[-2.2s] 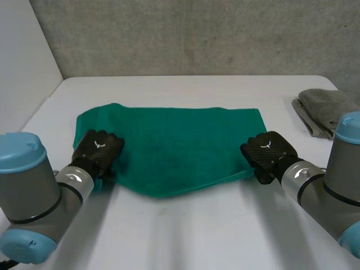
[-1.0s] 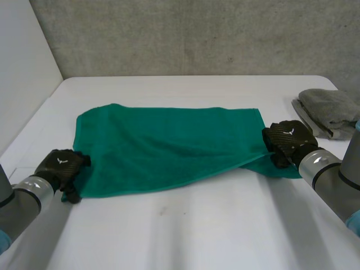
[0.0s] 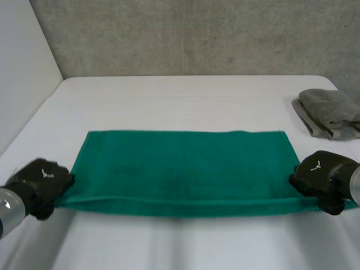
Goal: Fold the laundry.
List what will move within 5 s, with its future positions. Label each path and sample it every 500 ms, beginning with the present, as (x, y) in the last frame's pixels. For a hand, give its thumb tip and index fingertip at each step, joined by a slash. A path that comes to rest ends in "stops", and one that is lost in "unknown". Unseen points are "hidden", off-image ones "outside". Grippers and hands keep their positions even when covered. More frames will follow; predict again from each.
green towel: (190, 173) (192, 169) (190, 161) (190, 161) (192, 162) (193, 162) (202, 163) (228, 166) (233, 169) (210, 172) (207, 174)
left black robot hand: (45, 217)/(71, 181) (81, 163)/(94, 135) (93, 149)/(104, 110) (93, 163)/(104, 118) (91, 168)/(103, 121) (90, 168)/(102, 120) (90, 168)/(101, 120) (89, 166)/(100, 118) (95, 164)/(108, 114) (116, 161)/(131, 110) (145, 157)/(159, 105)
right black robot hand: (328, 210)/(294, 183) (301, 161)/(280, 139) (283, 134)/(273, 111) (293, 169)/(285, 147) (306, 181)/(301, 164) (310, 183)/(303, 163) (321, 180)/(315, 162) (308, 148)/(300, 131) (261, 139)/(245, 109) (224, 166)/(203, 122) (232, 163)/(213, 117)

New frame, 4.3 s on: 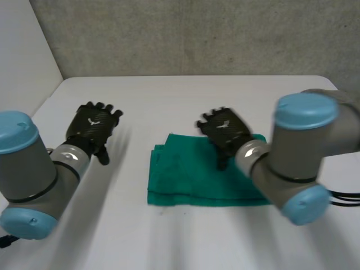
green towel: (211, 172) (208, 173) (205, 175) (202, 176) (200, 177) (199, 177) (199, 177) (196, 173) (204, 160) (255, 120) (306, 79)
left black robot hand: (105, 163)/(120, 113) (133, 158)/(148, 107) (161, 154)/(176, 102) (190, 150)/(203, 96) (179, 194)/(188, 149) (193, 144)/(218, 87) (198, 140)/(227, 84) (198, 147)/(227, 91) (197, 151)/(226, 96) (190, 154)/(217, 99) (182, 156)/(208, 103)
right black robot hand: (222, 168)/(199, 124) (229, 164)/(209, 119) (236, 161)/(219, 115) (243, 158)/(229, 110) (230, 190)/(213, 149) (221, 214)/(198, 164) (215, 217)/(194, 170) (213, 206)/(194, 166) (221, 185)/(204, 152) (270, 135)/(256, 105) (320, 85)/(308, 57)

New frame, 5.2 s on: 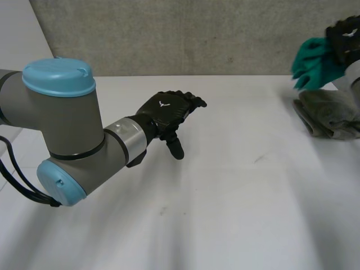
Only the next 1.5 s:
green towel: (326, 63) (337, 89) (340, 101) (340, 104)
left black robot hand: (179, 157)/(205, 105) (180, 162)/(206, 111) (181, 166)/(206, 115) (179, 165)/(204, 114)
right black robot hand: (339, 65)/(328, 38) (353, 94)/(344, 70) (357, 111)/(351, 86) outside

